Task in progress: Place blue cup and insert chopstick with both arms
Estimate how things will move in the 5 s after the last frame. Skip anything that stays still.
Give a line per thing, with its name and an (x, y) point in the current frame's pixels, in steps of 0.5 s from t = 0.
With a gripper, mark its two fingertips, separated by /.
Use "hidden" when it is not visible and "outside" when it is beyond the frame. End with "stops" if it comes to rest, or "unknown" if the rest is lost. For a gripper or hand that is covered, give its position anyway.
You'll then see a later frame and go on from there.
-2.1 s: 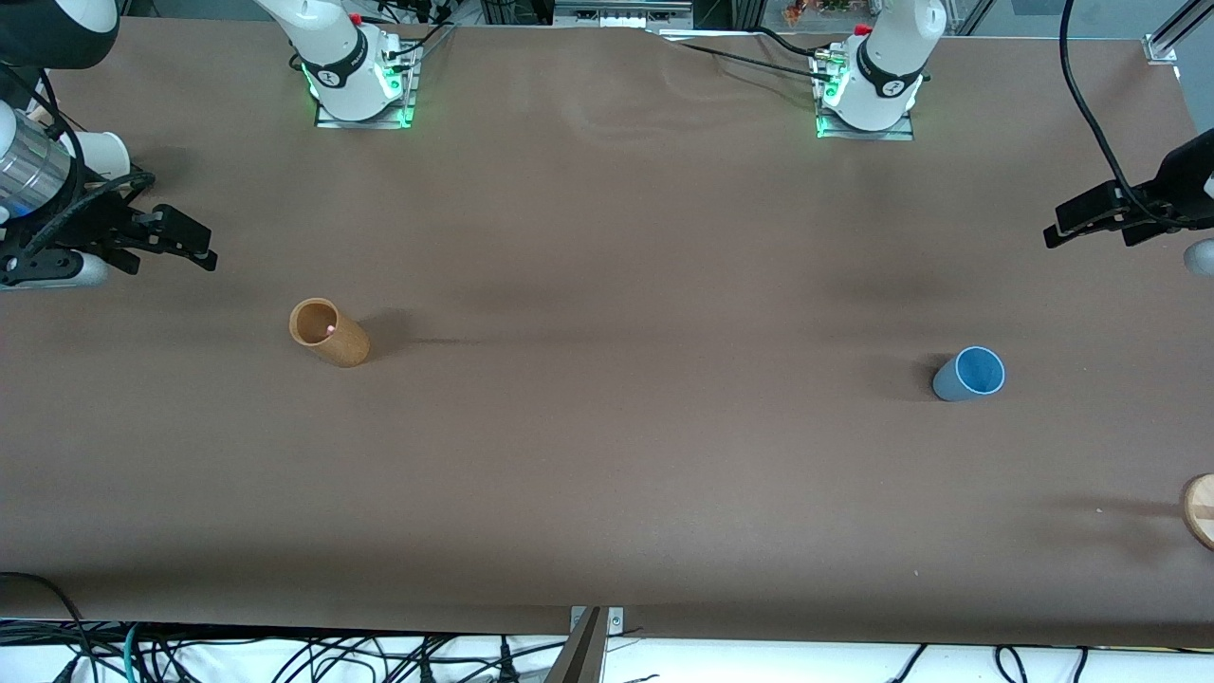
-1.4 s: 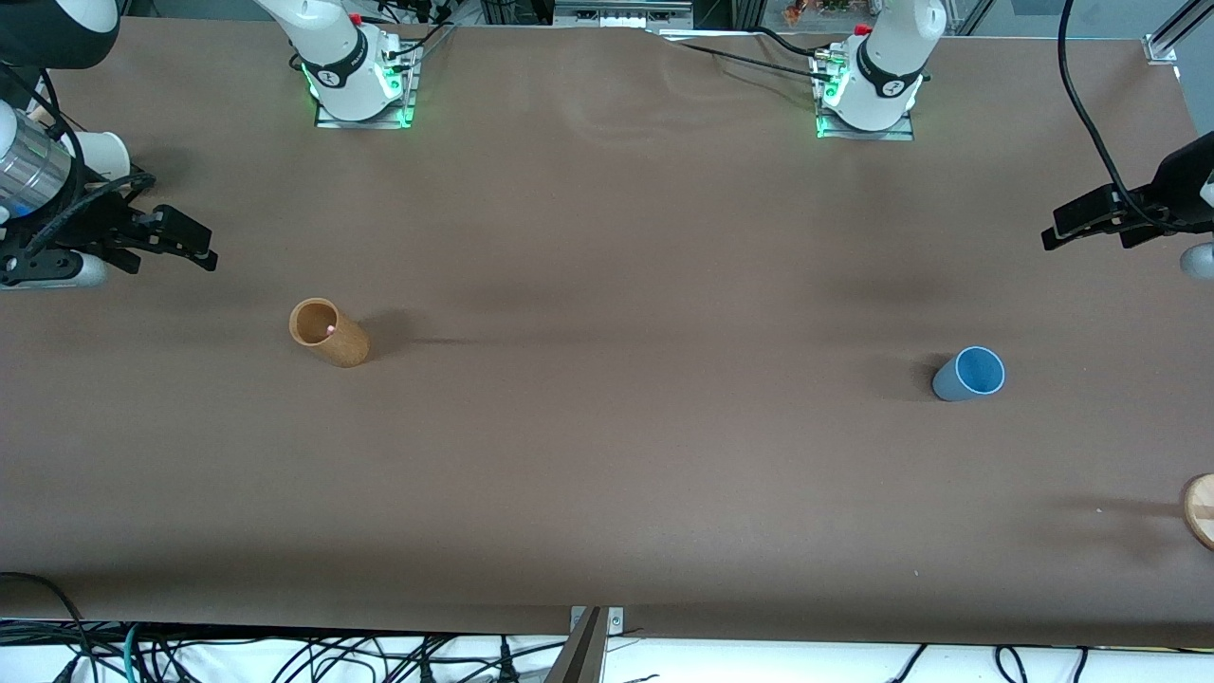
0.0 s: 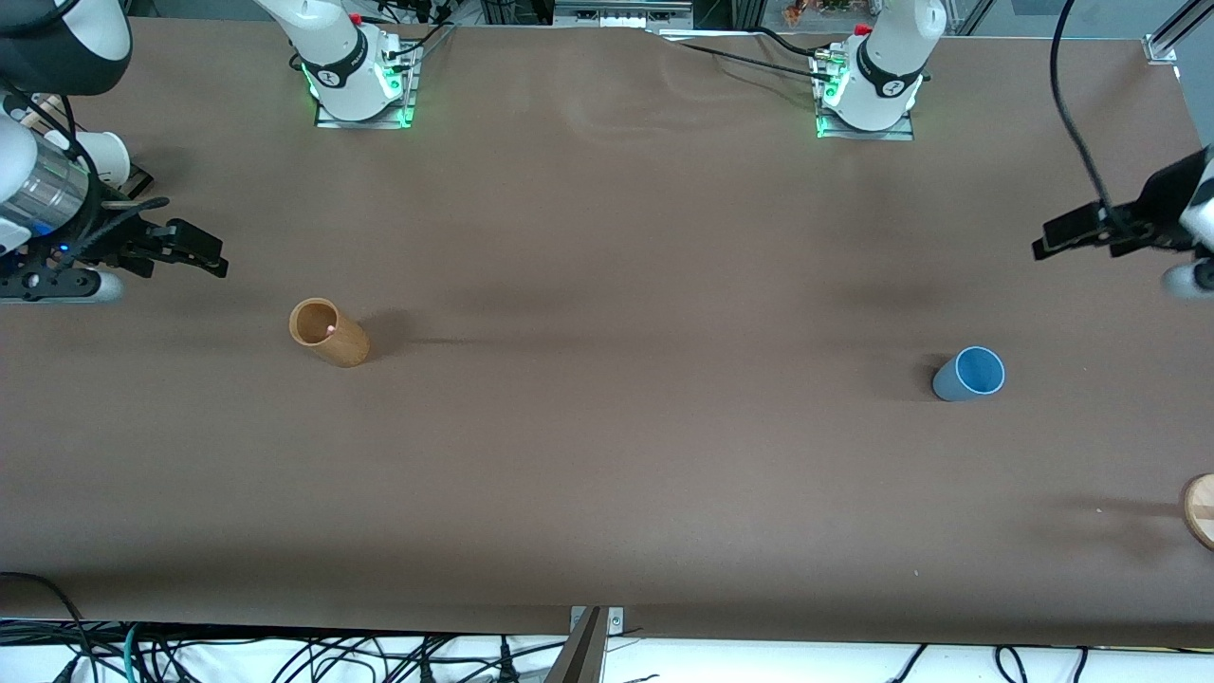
blue cup: (969, 374) (969, 374) (969, 374) (969, 374) (969, 374) (969, 374) (961, 375) (938, 379) (782, 362) hidden hidden
robot's left gripper: (1035, 253)/(1104, 251) (970, 325)/(1031, 321) (932, 365)/(989, 364) (929, 374)/(984, 376) (917, 372)/(970, 374) (919, 364)/(958, 368) (948, 367)/(951, 367) (925, 371)/(928, 371) (728, 342)/(730, 342) (624, 334)/(627, 332) (596, 339)/(598, 337)
robot's right gripper: (155, 271)/(222, 270) (178, 273)/(243, 273) (240, 299)/(296, 307) (271, 295)/(315, 316) (291, 293)/(307, 338) (300, 305)/(291, 356) (311, 308)/(296, 359) (331, 307)/(318, 358) (335, 329)/(330, 346) (339, 334)/(337, 339) (329, 307)/(328, 312)

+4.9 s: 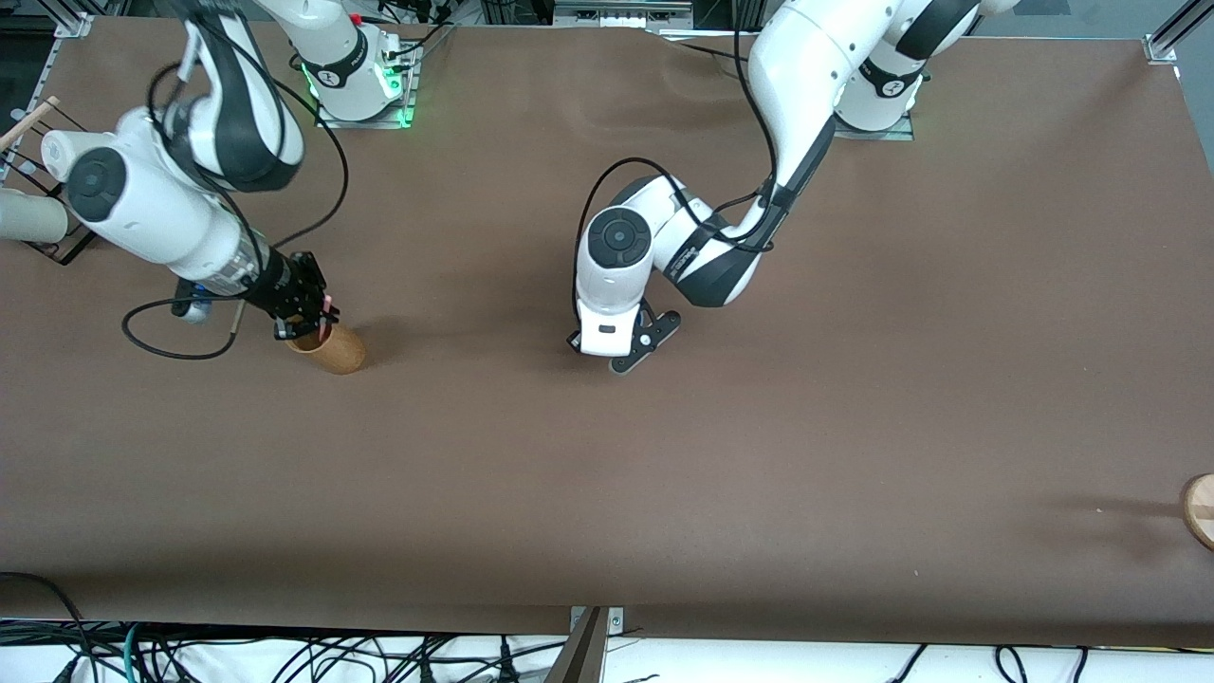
pink chopstick: (326, 323) (317, 287) (347, 271) (395, 266) (467, 275) (539, 283) (600, 294) (611, 314) (622, 329) (631, 333) (630, 336)
robot's left gripper: (598, 338)/(600, 336) (592, 346)/(601, 337) (587, 353)/(623, 317) (757, 351)/(818, 328) (951, 323)/(1021, 322) (1035, 268)/(1108, 261) (1034, 223)/(1107, 216) (1050, 216)/(1127, 220) (1044, 220)/(1121, 224) stops
robot's right gripper: (333, 316)/(332, 321) (323, 277)/(322, 283) (346, 268)/(346, 274) (405, 255)/(405, 261) (514, 276)/(514, 283) (597, 274)/(598, 280) (604, 291)/(604, 296) (615, 307)/(615, 312) (621, 304)/(622, 323) (588, 293)/(587, 353) (498, 326)/(493, 387)

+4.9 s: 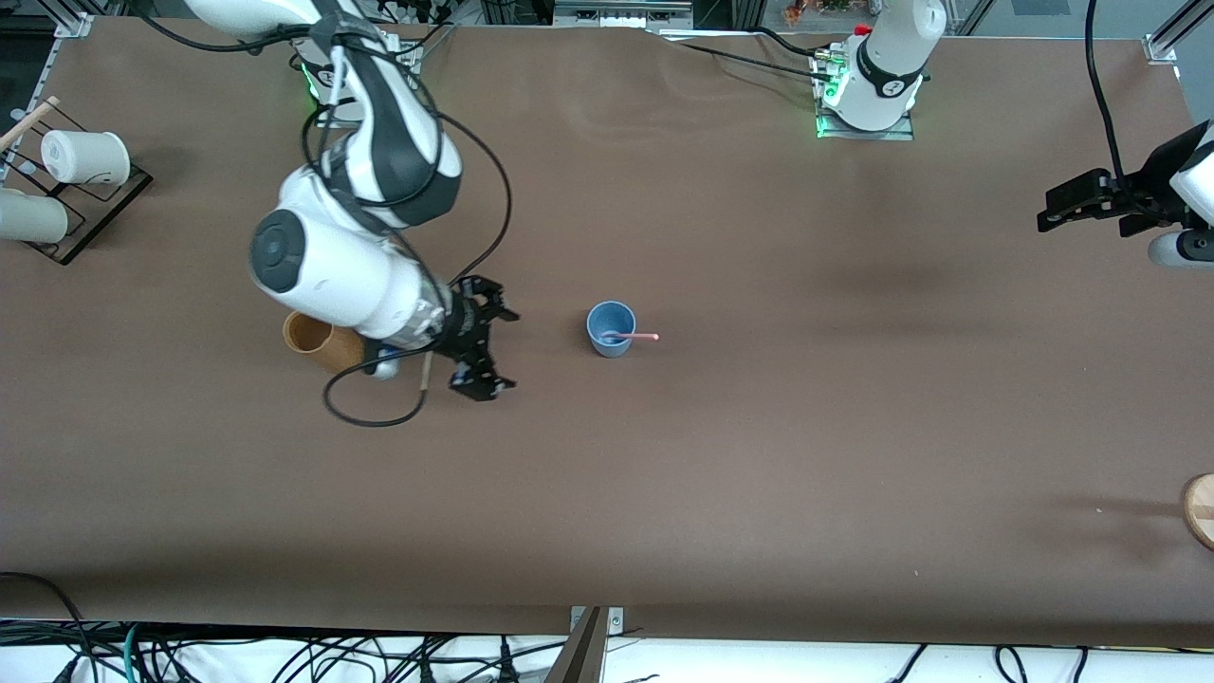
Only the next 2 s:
robot's right gripper: (514, 320)/(510, 382) (439, 326)/(437, 388) (357, 287)/(368, 341) (276, 271)/(319, 304) (194, 217)/(259, 224)

